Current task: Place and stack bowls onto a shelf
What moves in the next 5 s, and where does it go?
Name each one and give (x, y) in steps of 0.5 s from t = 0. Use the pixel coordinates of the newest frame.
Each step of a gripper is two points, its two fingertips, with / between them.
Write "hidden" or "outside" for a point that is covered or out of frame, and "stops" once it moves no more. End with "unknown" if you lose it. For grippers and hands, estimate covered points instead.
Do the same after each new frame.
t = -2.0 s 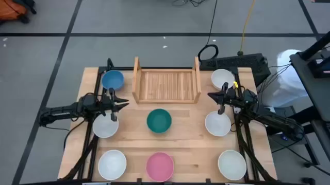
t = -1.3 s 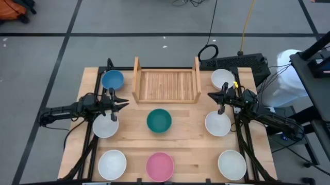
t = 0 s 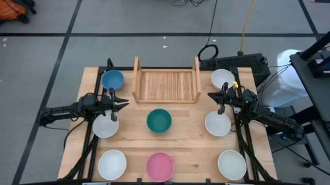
robot's left gripper: (129, 101)/(130, 104) (129, 101)/(130, 104) (129, 101)/(129, 104) (123, 98)/(123, 100) (109, 89)/(110, 91) (115, 87)/(116, 89) (119, 89)/(119, 90) (119, 88)/(119, 90) (124, 97)/(124, 99) (132, 105)/(132, 106) (139, 107)/(139, 109)

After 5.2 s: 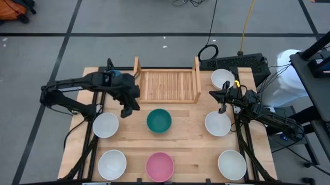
green bowl: (159, 121) (159, 121) (159, 121) (159, 121) (159, 121) (159, 121) (159, 121) (161, 122) (158, 114) (156, 105) (153, 97)
robot's left gripper: (140, 109)/(140, 111) (141, 109)/(141, 110) (144, 112)/(143, 114) (147, 118)/(145, 121) (150, 125)/(148, 127) (152, 130)/(151, 132) (154, 132)/(152, 134) (155, 133)/(154, 135) (155, 132)/(154, 133) (154, 129)/(153, 129) (156, 108)/(156, 108)

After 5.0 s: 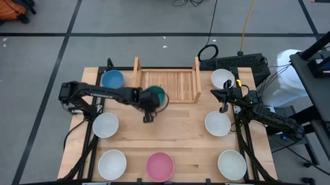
green bowl: (153, 97) (152, 76) (154, 70) (155, 76) (154, 79) (154, 81) (153, 83) (153, 83) (156, 84) stops
robot's left gripper: (156, 108)/(156, 108) (155, 84)/(155, 85) (159, 82)/(159, 83) (161, 87)/(161, 88) (160, 88)/(160, 88) (160, 88)/(160, 88) (159, 87)/(160, 89) (159, 87)/(160, 89) (160, 87)/(161, 89) (166, 81)/(167, 83) (172, 81)/(172, 81)

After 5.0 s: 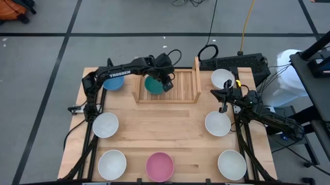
green bowl: (155, 84) (155, 84) (155, 84) (155, 83) (156, 82) (155, 81) (154, 79) stops
robot's left gripper: (172, 81)/(172, 81) (172, 87)/(172, 87) (170, 86)/(170, 86) (166, 88)/(166, 88) (165, 87)/(165, 87) (164, 89)/(164, 89) (163, 84)/(163, 84) (163, 79)/(163, 79) (155, 69)/(155, 69) (146, 70)/(147, 70) (139, 69)/(139, 70)
robot's right gripper: (210, 90)/(210, 90) (210, 90)/(210, 90) (210, 90)/(210, 90) (210, 90)/(210, 90) (210, 90)/(210, 90) (210, 90)/(210, 90) (210, 90)/(210, 90) (211, 90)/(211, 90) (214, 84)/(214, 84) (221, 79)/(221, 79) (221, 77)/(222, 75)

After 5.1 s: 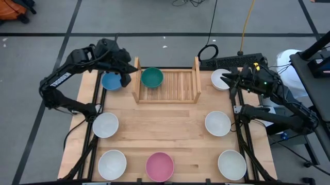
white bowl: (218, 123) (218, 123) (218, 123) (218, 123) (218, 123) (218, 123) (218, 123) (214, 122) (205, 116) (194, 104) (182, 93)
robot's left gripper: (137, 70)/(137, 70) (124, 68)/(124, 69) (115, 68)/(115, 68) (114, 70)/(114, 70) stops
robot's right gripper: (219, 77)/(221, 74) (221, 87)/(222, 84) (222, 102)/(223, 100) (222, 108)/(223, 106) (221, 114)/(222, 112) (218, 113)/(219, 111) (214, 113)/(215, 111) (214, 114)/(215, 113) (205, 110)/(205, 110) (193, 98)/(193, 98) (183, 81)/(183, 81)

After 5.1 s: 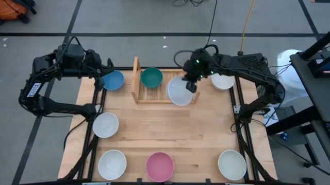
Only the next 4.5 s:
white bowl: (180, 91) (177, 81) (176, 80) (178, 79) stops
robot's left gripper: (114, 70)/(114, 70) (114, 70)/(114, 70) (114, 70)/(114, 70) (114, 70)/(114, 70) (114, 70)/(114, 70) (114, 70)/(114, 70) (113, 72)/(114, 72) (119, 78)/(119, 78) (123, 79)/(124, 80) (136, 96)/(136, 98)
robot's right gripper: (182, 78)/(182, 78) (179, 67)/(179, 67) (179, 71)/(179, 71) (182, 72)/(182, 72) (184, 72)/(184, 72) (183, 72)/(185, 70) (182, 61)/(183, 57) (182, 54)/(184, 49) (188, 51)/(190, 46) (192, 50)/(194, 44)

